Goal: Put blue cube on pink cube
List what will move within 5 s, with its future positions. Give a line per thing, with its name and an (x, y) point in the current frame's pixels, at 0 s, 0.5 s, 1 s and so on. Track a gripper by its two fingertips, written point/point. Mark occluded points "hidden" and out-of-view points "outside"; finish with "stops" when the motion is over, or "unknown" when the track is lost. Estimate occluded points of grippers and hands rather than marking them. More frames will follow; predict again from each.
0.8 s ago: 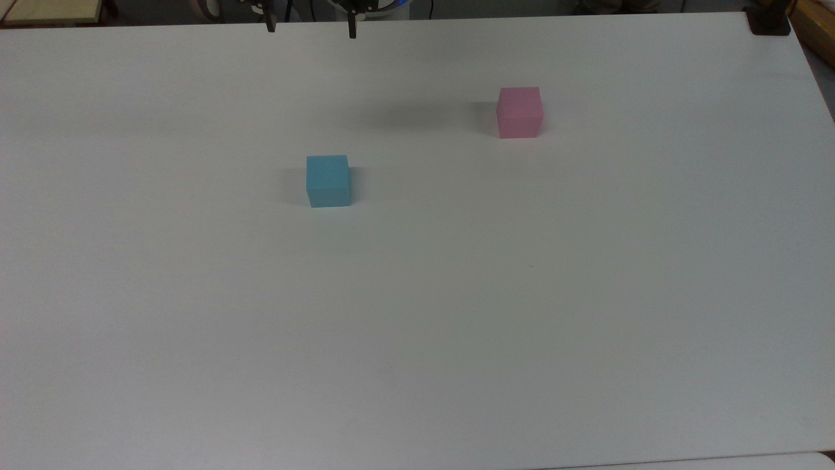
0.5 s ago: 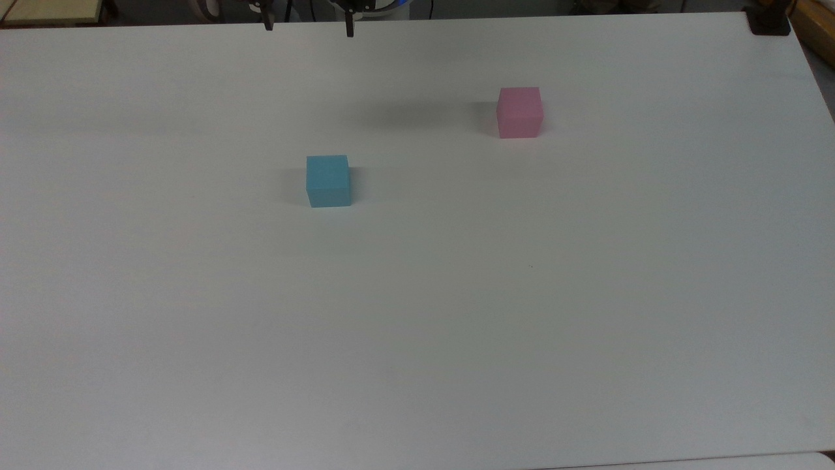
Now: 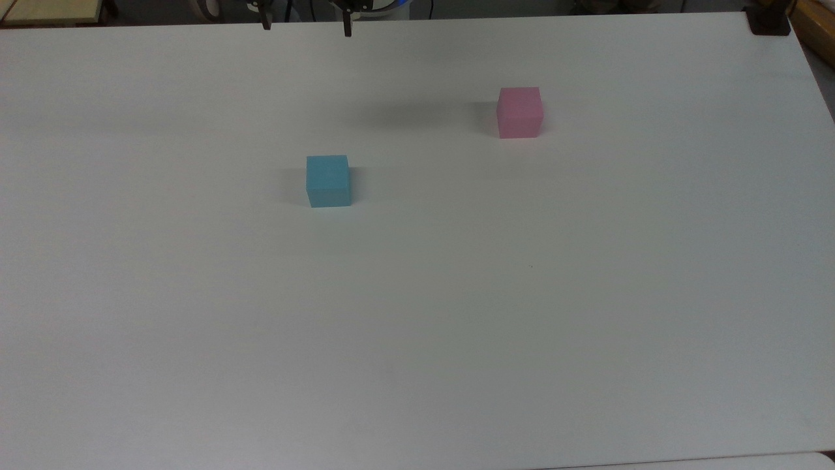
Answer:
blue cube: (329, 180) (329, 180) (329, 180) (329, 180) (329, 180) (329, 180) (329, 180) (327, 181) (321, 179) (304, 142) (296, 85)
gripper: (270, 23)/(344, 30) (270, 23)/(344, 30) (263, 22)/(337, 30) (263, 58)/(333, 65) (278, 120)/(339, 126) (290, 160)/(346, 164) (294, 169)/(349, 171) (296, 183)/(350, 184) (305, 186)/(342, 187) (281, 146)/(324, 148) (269, 70)/(320, 73)

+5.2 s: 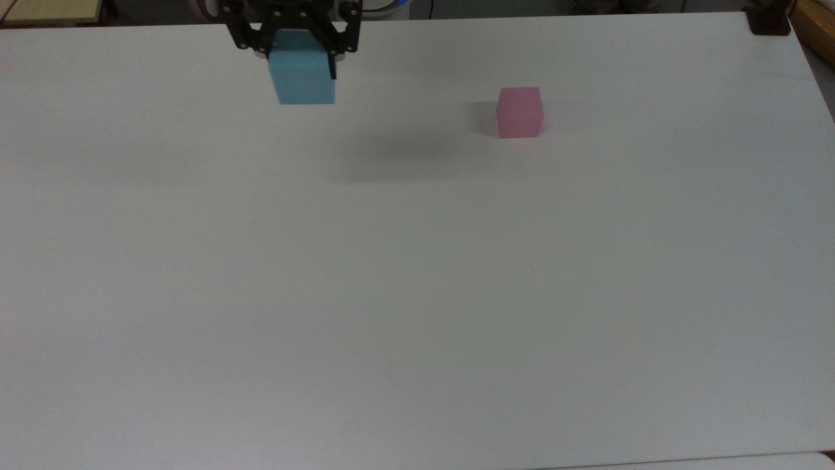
blue cube: (301, 67) (453, 52) (549, 14) (569, 8) (537, 53) (528, 74) (526, 82) stops
gripper: (279, 70)/(330, 72) (422, 58)/(473, 56) (546, 15)/(593, 12) outside (518, 57)/(554, 54) (510, 78)/(546, 76) (509, 87)/(544, 85) (502, 87)/(549, 85) (506, 52)/(564, 51) outside outside

